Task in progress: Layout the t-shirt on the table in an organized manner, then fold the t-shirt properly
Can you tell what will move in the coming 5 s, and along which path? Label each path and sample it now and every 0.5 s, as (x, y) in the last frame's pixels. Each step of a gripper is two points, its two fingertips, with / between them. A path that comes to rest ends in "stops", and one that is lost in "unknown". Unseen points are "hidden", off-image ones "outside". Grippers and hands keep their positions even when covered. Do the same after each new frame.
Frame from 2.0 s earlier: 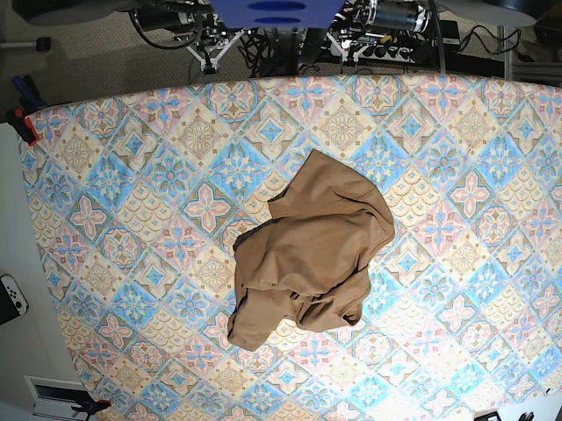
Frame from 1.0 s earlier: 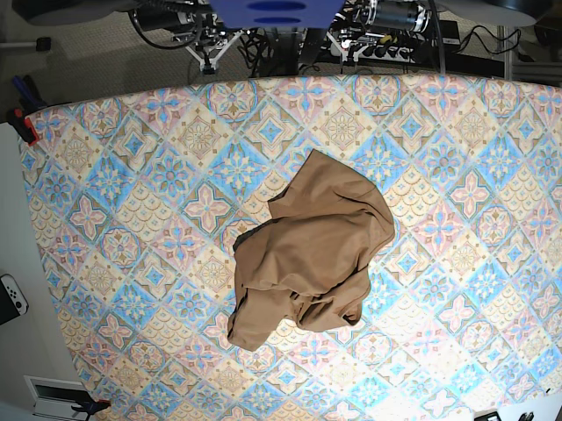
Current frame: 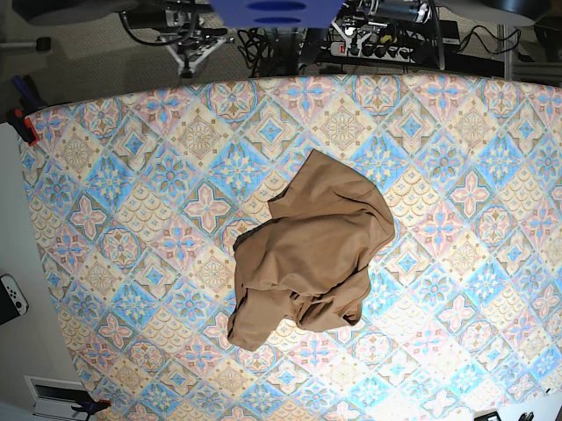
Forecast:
robot's left gripper: (341, 27)/(341, 27) (352, 26)/(351, 26) (358, 32)/(358, 32) (364, 44)/(363, 44) (372, 60)/(372, 60) (382, 117)/(381, 117) (376, 181)/(375, 181) (381, 200)/(368, 199) (419, 226)/(393, 227) (406, 222)/(383, 219) (381, 227)/(362, 224)
robot's right gripper: (199, 45)/(198, 45) (182, 30)/(182, 30) (172, 17)/(171, 17) (158, 32)/(158, 32) (150, 46)/(149, 46) (145, 105)/(144, 105) (210, 140)/(209, 140) (207, 172)/(205, 172) (216, 181)/(199, 183) (214, 188)/(197, 191) (215, 189)/(198, 191)

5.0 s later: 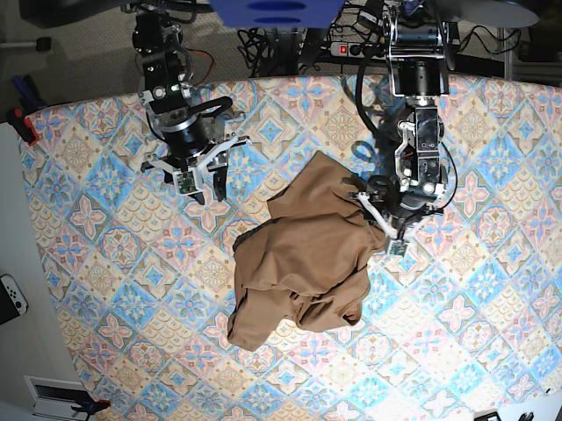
brown t-shirt: (311, 252) (333, 256) (356, 260) (386, 243) (393, 237) (392, 238) (392, 238) (390, 238) (341, 239) (314, 227) (308, 225)
robot's left gripper: (381, 227)/(362, 224) (355, 249)/(354, 249) (474, 247)/(473, 247) (529, 190)/(528, 190) (523, 175)/(522, 175) (521, 177)/(520, 177) (514, 180)/(513, 181) (509, 186)/(509, 186) (482, 200)/(481, 200) (475, 202)/(474, 202) (474, 196)/(473, 196)
robot's right gripper: (215, 189)/(198, 191) (214, 185)/(197, 187) (215, 182)/(198, 184) (273, 197)/(256, 204) (273, 194)/(259, 201) (287, 225)/(273, 231) (288, 222)/(274, 228) (280, 225)/(279, 225) (220, 227)/(220, 227) (170, 194)/(169, 194) (180, 187)/(166, 185)

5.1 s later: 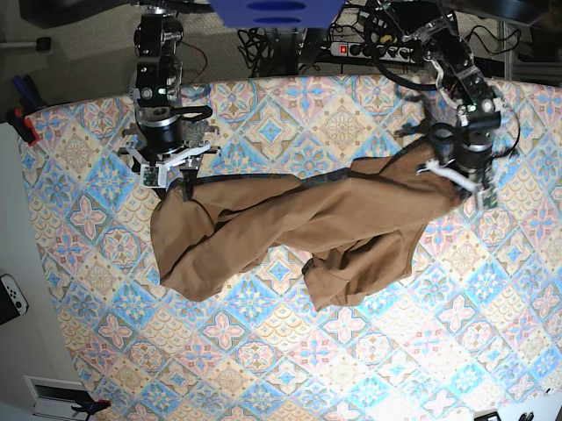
brown t-shirt: (308, 225) (286, 239) (313, 224) stops
robot's left gripper: (466, 204)/(465, 204) (474, 278)/(473, 278) (456, 169)/(455, 169) (454, 160)/(453, 160) (453, 161)/(452, 161) (452, 162)/(451, 162) stops
robot's right gripper: (184, 188)/(163, 186) (188, 183)/(163, 181) (199, 250)/(172, 251) (208, 260)/(184, 260) (172, 257)/(150, 252) (172, 252)/(151, 247) (170, 270)/(148, 264) (192, 272)/(170, 270) (191, 273)/(168, 270) (178, 277)/(156, 273) (180, 273)/(158, 269)

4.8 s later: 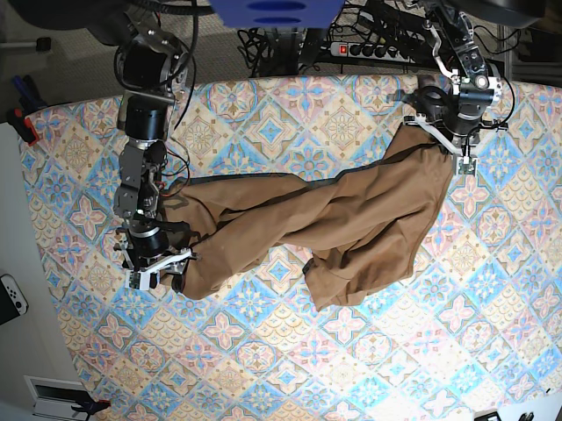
brown t-shirt: (314, 222) (314, 222) (312, 224) (304, 233) (276, 255) (250, 283) (232, 285) (232, 287) (232, 287) (238, 278) (268, 240)
robot's left gripper: (448, 161)/(447, 161) (448, 162)/(447, 161) (448, 161)/(447, 161) (443, 181)/(442, 181) (472, 312)/(471, 311) (466, 408)/(465, 408) (425, 347)/(424, 347) (366, 303)/(345, 298) (318, 289)/(316, 289) (336, 251)/(334, 250) (361, 182)/(359, 180)
robot's right gripper: (179, 277)/(157, 272) (187, 261)/(166, 256) (176, 256)/(175, 256) (146, 304)/(145, 304) (111, 290)/(110, 290) (81, 317)/(80, 316) (75, 349)/(74, 349) (122, 295)/(121, 295) (124, 269)/(123, 269) (126, 269)/(125, 269) (134, 259)/(133, 259)

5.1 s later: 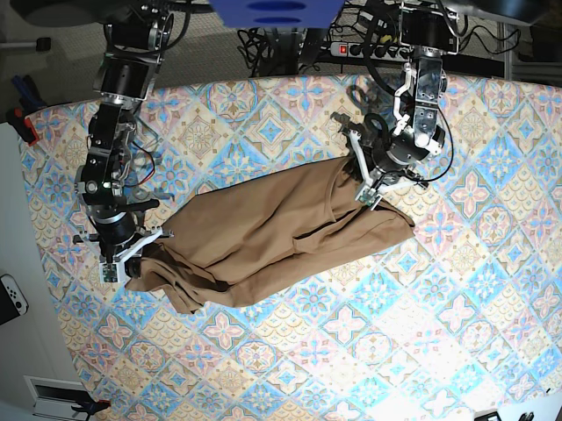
brown t-shirt: (272, 235) (272, 235) (273, 234) (273, 234) (274, 254) (275, 278) (277, 303) (263, 367) (279, 277) (275, 246) (274, 237)
robot's left gripper: (363, 182)/(359, 179) (375, 220)/(352, 201) (379, 229)/(359, 210) (376, 235)/(357, 216) (361, 219)/(360, 219) (377, 319)/(376, 318) (387, 417)/(386, 417) (446, 408)/(445, 407) (419, 217)/(418, 216) (408, 147)/(407, 146) (400, 124)/(399, 123)
robot's right gripper: (133, 259)/(132, 259) (133, 259)/(132, 259) (133, 259)/(132, 258) (133, 259)/(132, 259) (133, 258)/(132, 258) (128, 284)/(127, 284) (119, 360)/(118, 360) (83, 388)/(82, 388) (127, 247)/(126, 247) (100, 186)/(99, 186) (105, 174)/(104, 173)

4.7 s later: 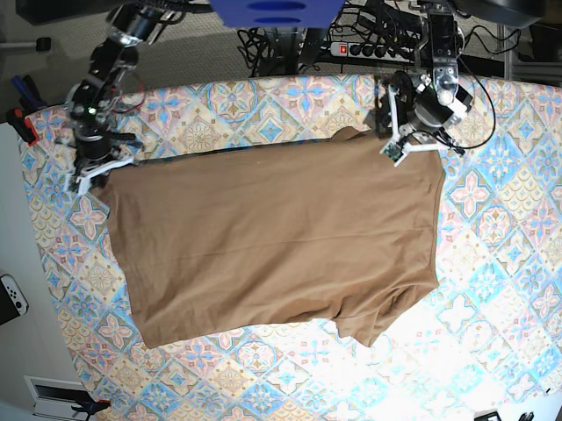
brown t-shirt: (274, 235) (275, 238) (275, 241) (277, 245) (282, 253) (287, 259) stops
robot's left gripper: (404, 137)/(403, 136) (401, 126)/(400, 125) (412, 162)/(411, 161) (418, 178)/(417, 177) (423, 202)/(422, 201) (427, 216)/(426, 215) (433, 222)/(432, 222) (425, 232)/(424, 231) (426, 230)/(425, 230) (438, 237)/(413, 223) (444, 250)/(416, 234)
robot's right gripper: (104, 174)/(103, 173) (105, 174)/(104, 174) (105, 175)/(104, 175) (110, 185)/(109, 185) (110, 207)/(109, 207) (130, 206)/(130, 206) (139, 239)/(138, 238) (147, 229)/(147, 228) (147, 228)/(147, 228) (163, 278)/(155, 277) (107, 280)/(96, 276)

